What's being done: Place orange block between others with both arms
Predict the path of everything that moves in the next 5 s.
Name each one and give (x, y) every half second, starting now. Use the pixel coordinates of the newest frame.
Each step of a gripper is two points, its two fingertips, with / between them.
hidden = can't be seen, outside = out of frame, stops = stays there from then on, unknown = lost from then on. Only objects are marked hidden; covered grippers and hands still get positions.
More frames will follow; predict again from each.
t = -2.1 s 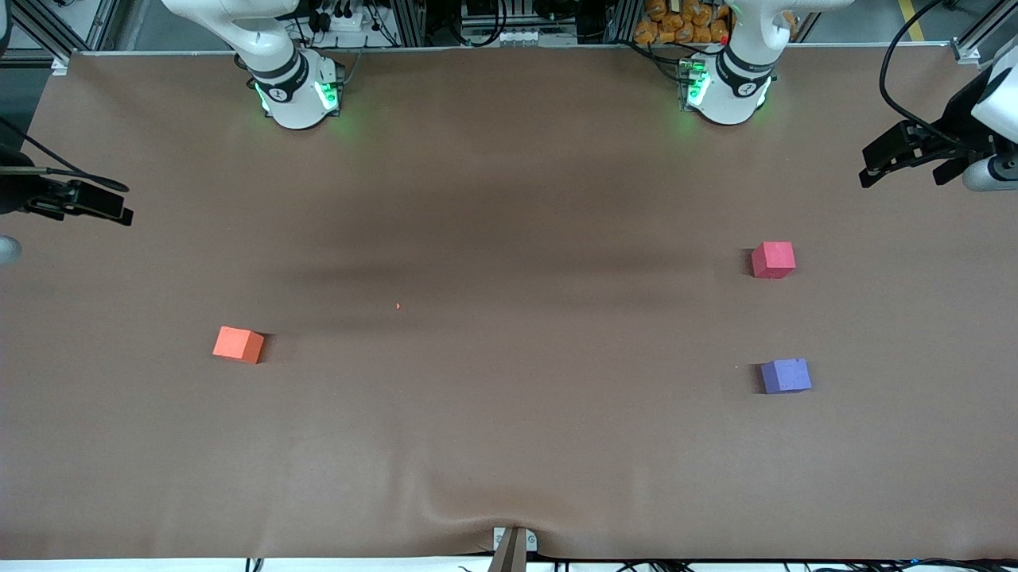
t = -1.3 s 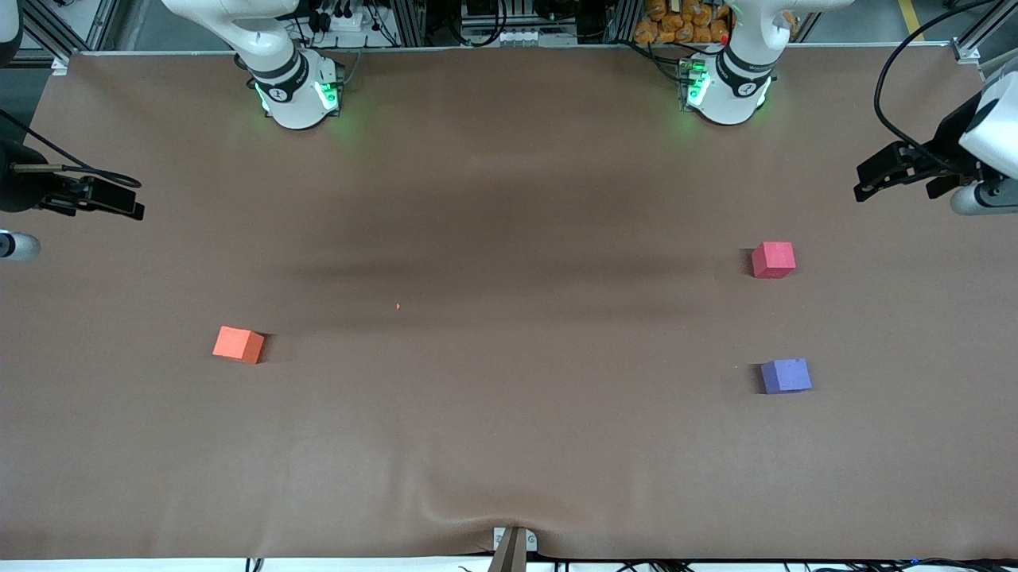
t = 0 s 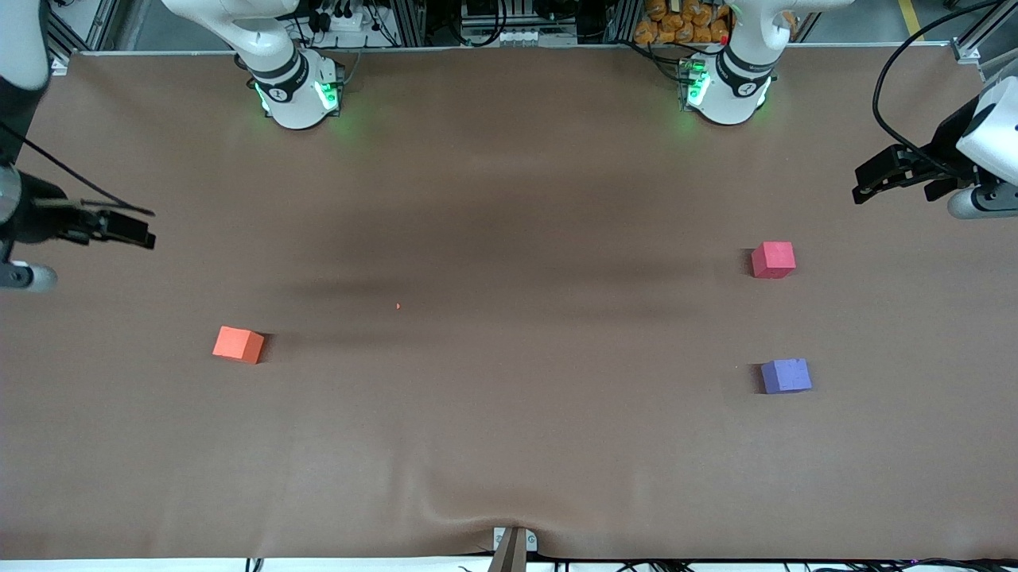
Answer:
orange block: (239, 345) (239, 345) (239, 345) (239, 345) (239, 345) (254, 355) (341, 351) (419, 332) (462, 316) (503, 300) (503, 300)
robot's left gripper: (857, 199)/(923, 195) (855, 200)/(921, 197) (856, 200)/(922, 197) (859, 200)/(926, 197) (869, 200)/(935, 196) (868, 201)/(934, 196) (867, 201)/(933, 196) (866, 201)/(933, 197) (866, 201)/(932, 197) (861, 206)/(927, 201) (832, 220)/(897, 219)
robot's right gripper: (92, 240)/(151, 243) (148, 318)/(197, 324) (193, 333)/(235, 339) (208, 335)/(248, 342) (217, 341)/(256, 347) (234, 349)/(259, 352) (313, 357)/(341, 354) (455, 306)/(482, 299) (483, 291)/(512, 286) (483, 295)/(523, 289) (433, 314)/(480, 312)

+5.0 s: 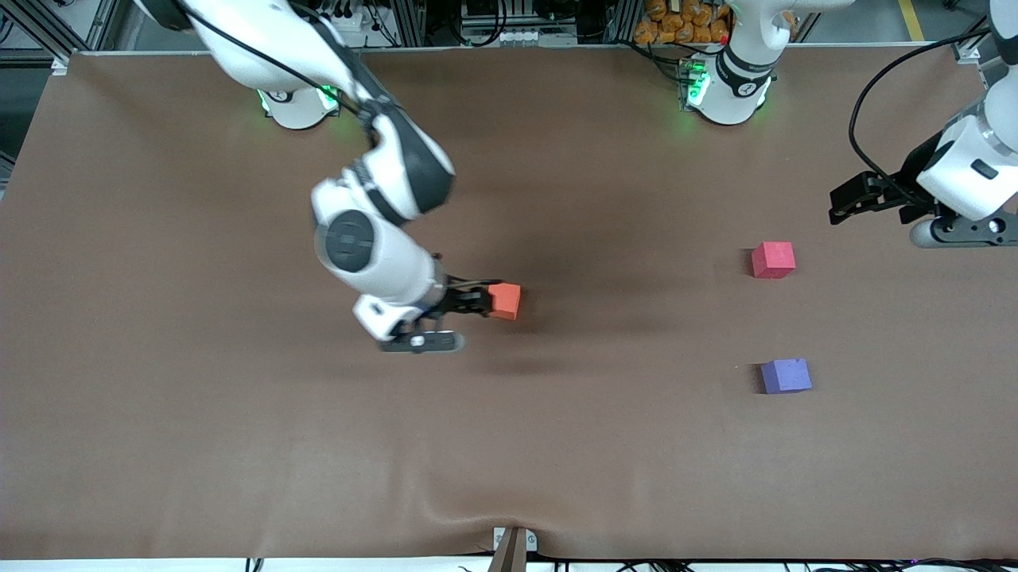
orange block: (503, 300) (503, 300) (503, 300) (503, 300) (503, 300) (503, 300) (503, 300) (508, 304) (518, 311) (649, 326) (783, 319)
robot's left gripper: (834, 219)/(899, 217) (760, 230)/(823, 230) (642, 250)/(699, 248) (527, 260)/(579, 264) (488, 285)/(535, 291) (479, 286)/(522, 293) (482, 291)/(523, 297) (485, 295)/(520, 299) (500, 313)/(528, 314) (630, 326)/(663, 321) (774, 315)/(808, 313)
robot's right gripper: (439, 314)/(486, 311) (276, 310)/(324, 317) (103, 287)/(158, 290) (57, 255)/(116, 261) (83, 231)/(142, 235) (79, 220)/(140, 222) (62, 215)/(125, 219) stops

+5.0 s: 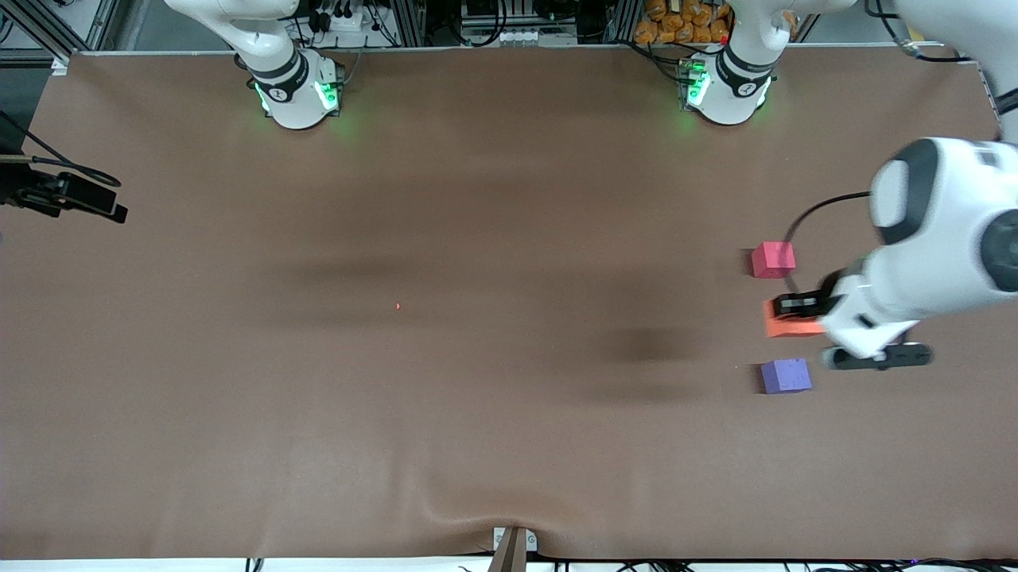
orange block: (794, 318) (824, 309) (795, 312) (791, 317) (787, 322) stops
robot's left gripper: (784, 313)/(817, 311) (805, 303)/(834, 302) (777, 310)/(804, 309) (777, 316)/(803, 316) (773, 320)/(799, 320) (768, 322)/(801, 322) (782, 329)/(827, 329) (835, 320)/(888, 320) (882, 296)/(943, 296) (905, 255)/(972, 256) (907, 248)/(975, 249)
robot's right gripper: (63, 211)/(123, 216) (61, 211)/(121, 216) (59, 210)/(120, 215) (59, 210)/(120, 215) (54, 204)/(116, 210) (48, 199)/(113, 206) stops

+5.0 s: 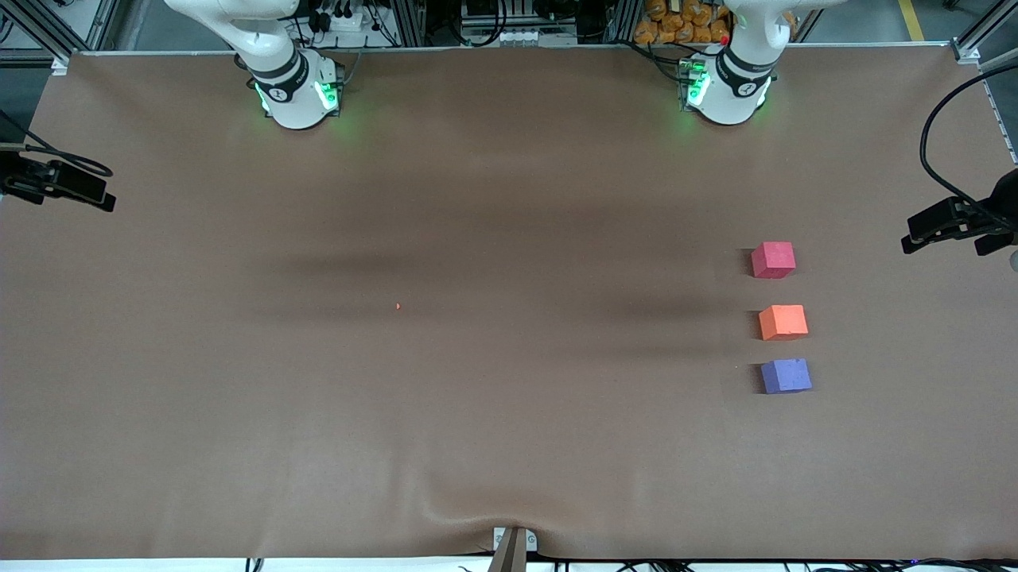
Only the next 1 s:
robot's left gripper: (907, 248)/(975, 249) (908, 238)/(976, 239) (905, 200)/(973, 201)

